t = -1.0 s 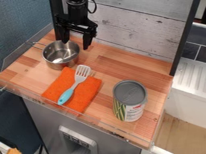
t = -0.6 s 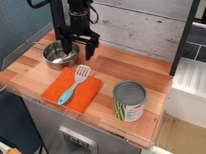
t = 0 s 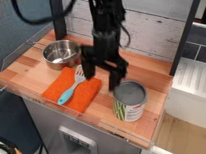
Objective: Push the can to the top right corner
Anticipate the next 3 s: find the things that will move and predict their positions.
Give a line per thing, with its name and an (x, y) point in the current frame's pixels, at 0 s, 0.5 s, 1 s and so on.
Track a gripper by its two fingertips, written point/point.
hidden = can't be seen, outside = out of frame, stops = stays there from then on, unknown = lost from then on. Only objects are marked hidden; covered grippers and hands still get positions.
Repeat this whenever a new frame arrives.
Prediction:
green bean can: (129, 101) (130, 100) (134, 96) (136, 89) (136, 73) (137, 63) (139, 60)
black robot gripper: (89, 79)/(112, 91) (99, 103)/(123, 119) (107, 104)/(132, 118) (114, 101)/(140, 112) (118, 82)/(143, 90) (122, 70)/(145, 77) (123, 68)/(146, 75)

